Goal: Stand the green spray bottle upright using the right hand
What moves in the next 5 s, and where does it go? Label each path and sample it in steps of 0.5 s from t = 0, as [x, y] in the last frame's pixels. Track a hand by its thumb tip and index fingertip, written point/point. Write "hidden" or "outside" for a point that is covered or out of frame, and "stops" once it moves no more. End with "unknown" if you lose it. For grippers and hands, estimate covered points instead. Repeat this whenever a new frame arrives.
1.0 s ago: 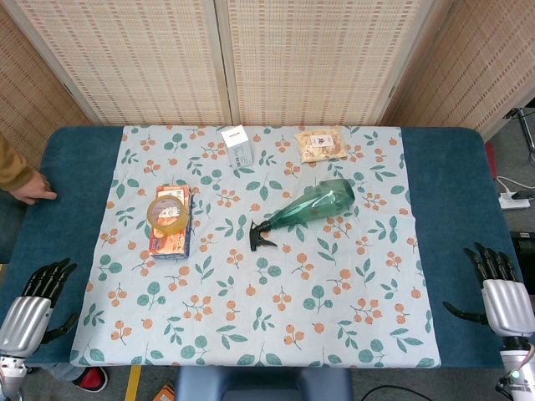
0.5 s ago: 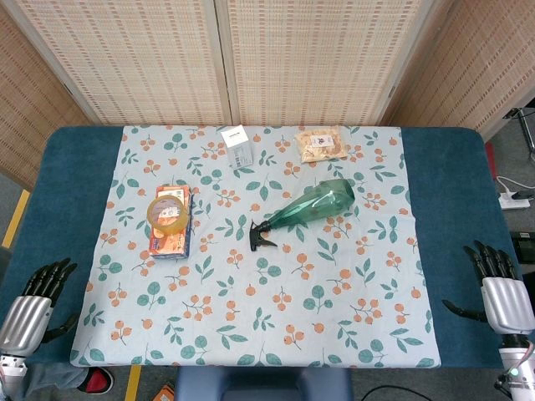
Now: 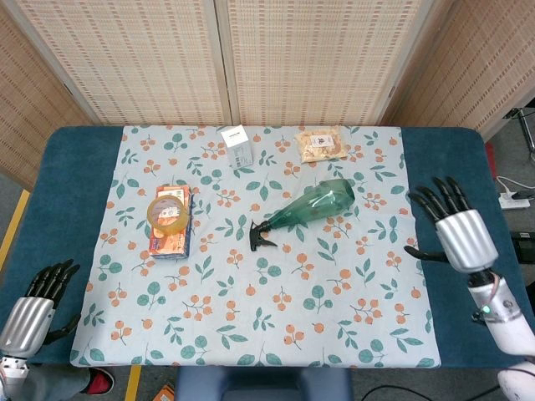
green spray bottle: [309, 208] [309, 208] [309, 208] [309, 208] [309, 208] [312, 209] [308, 207] [290, 208] [294, 205] [301, 217] [293, 223]
right robot hand: [405, 247]/[409, 195] [326, 226]/[298, 188] [313, 231]/[286, 197] [302, 231]/[279, 195] [297, 234]/[274, 203] [294, 232]/[275, 204] [287, 226]/[270, 198] [271, 222]/[265, 186] [287, 209]/[299, 176] [301, 217]/[318, 188] [292, 225]/[307, 196]

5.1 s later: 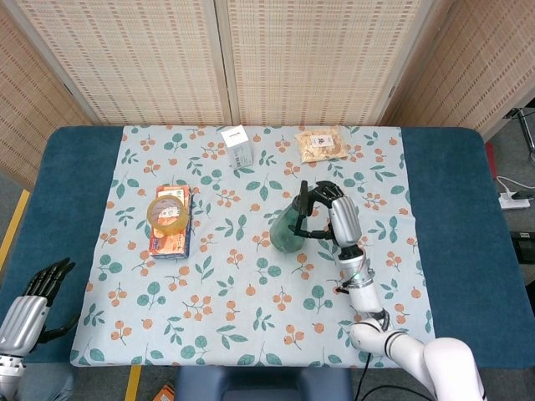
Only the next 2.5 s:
right robot hand: [289, 226]/[304, 197] [290, 228]/[303, 199] [286, 235]/[292, 197] [296, 240]/[304, 193] [348, 258]/[349, 202] [406, 273]/[402, 219]

